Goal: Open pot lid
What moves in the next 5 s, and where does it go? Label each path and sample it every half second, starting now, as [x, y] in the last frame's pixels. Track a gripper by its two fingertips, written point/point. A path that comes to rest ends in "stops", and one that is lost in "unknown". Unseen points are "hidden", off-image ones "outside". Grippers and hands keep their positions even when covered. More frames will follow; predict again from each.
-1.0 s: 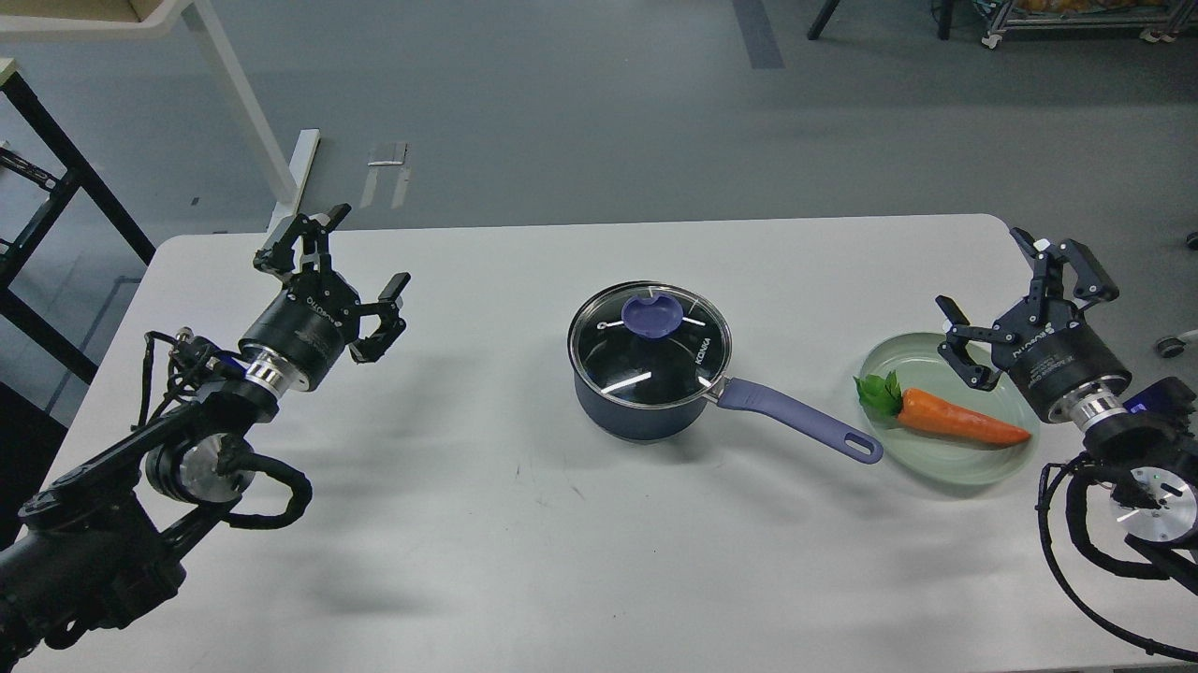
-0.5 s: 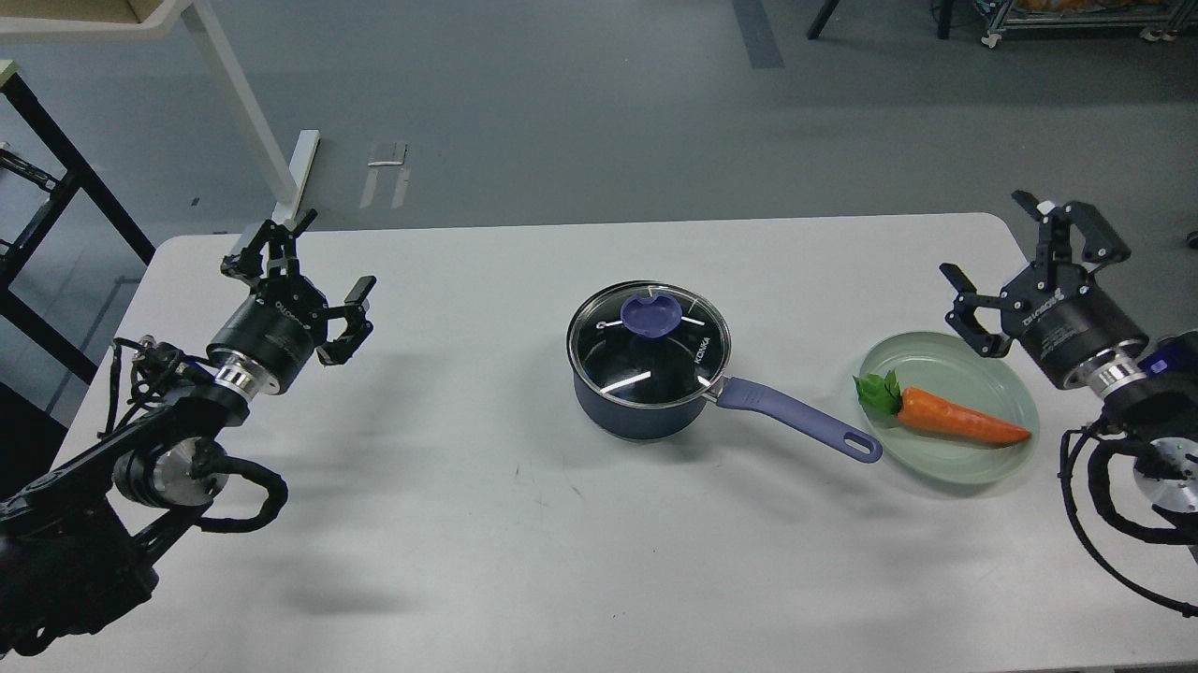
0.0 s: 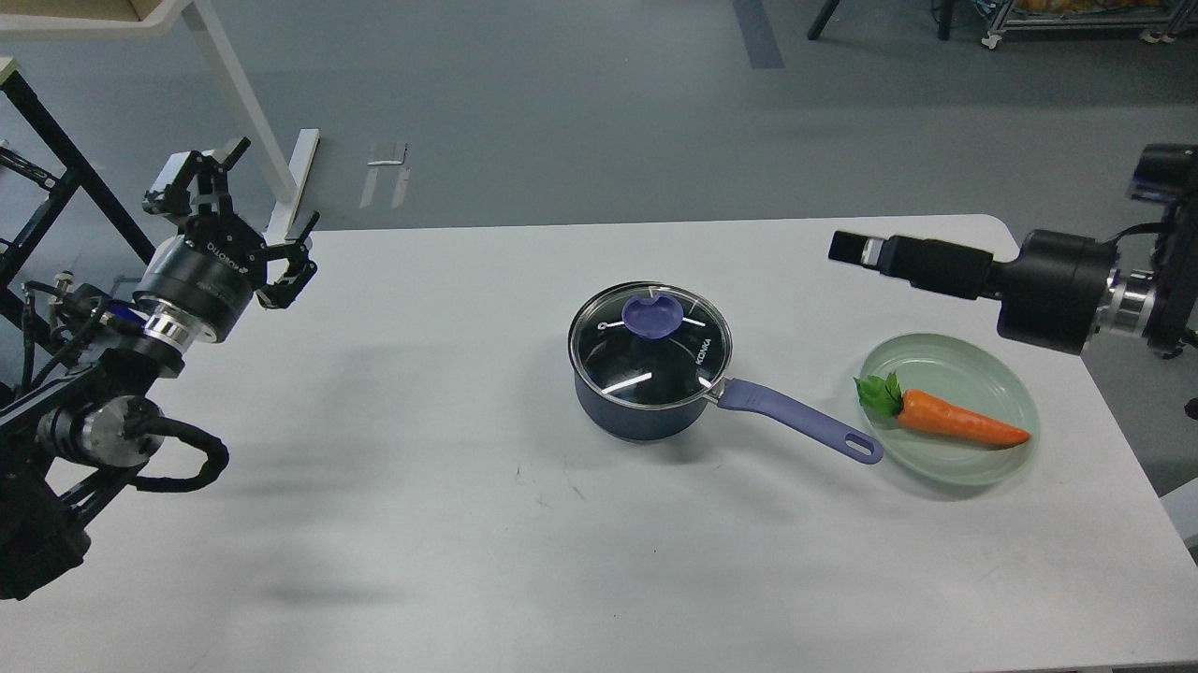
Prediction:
glass pot lid with blue knob: [650, 344] [650, 344] [650, 344] [650, 344] [650, 344] [651, 345] [653, 346] [658, 347] [662, 349] [647, 313] [455, 343]
robot's left gripper: [245, 140]/[310, 208] [267, 137]/[333, 205] [276, 135]/[343, 204] [282, 134]/[348, 203] [455, 147]/[442, 193] [670, 345]/[634, 280] [706, 344]/[671, 279] [703, 350]/[666, 288] [690, 352]/[667, 316] [678, 308]/[665, 286] [433, 290]/[417, 269]
robot's right gripper: [826, 246]/[857, 255] [787, 425]/[822, 371] [785, 449]/[811, 407] [789, 447]/[802, 426] [791, 442]/[802, 424] [792, 445]/[803, 427] [795, 452]/[806, 434] stops

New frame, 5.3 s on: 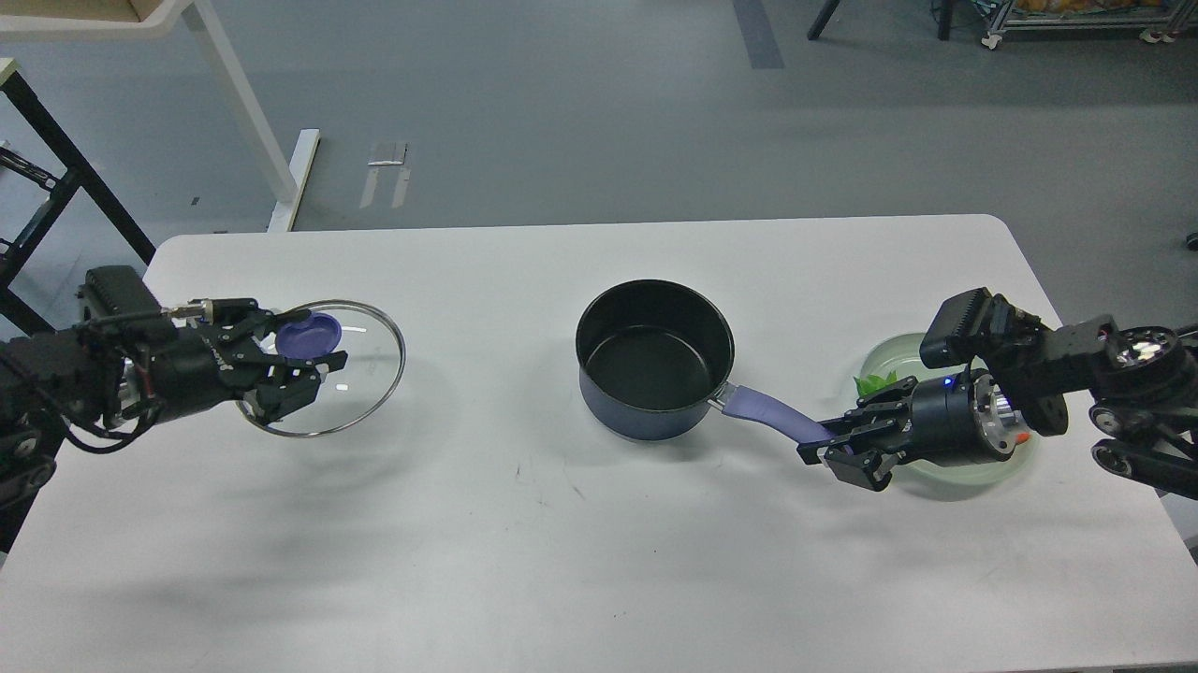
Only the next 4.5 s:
glass pot lid with blue knob: [322, 368] [295, 419] [286, 444] [277, 469] stops
robot's left gripper: [326, 370]/[308, 350] [307, 427]/[288, 406] [296, 450]/[270, 422] [297, 464]/[260, 424] [295, 468]/[246, 420] [295, 272]/[259, 304] [279, 184]/[280, 249] [270, 128]/[295, 203] [319, 110]/[346, 185] [310, 163]/[364, 231]
robot's right gripper: [797, 456]/[810, 437] [798, 453]/[810, 434] [798, 453]/[811, 433] [798, 453]/[810, 434] [798, 454]/[811, 434] [802, 452]/[815, 433] [801, 452]/[821, 423] [831, 378]/[874, 335] [943, 79]/[954, 140] [961, 78]/[918, 160]

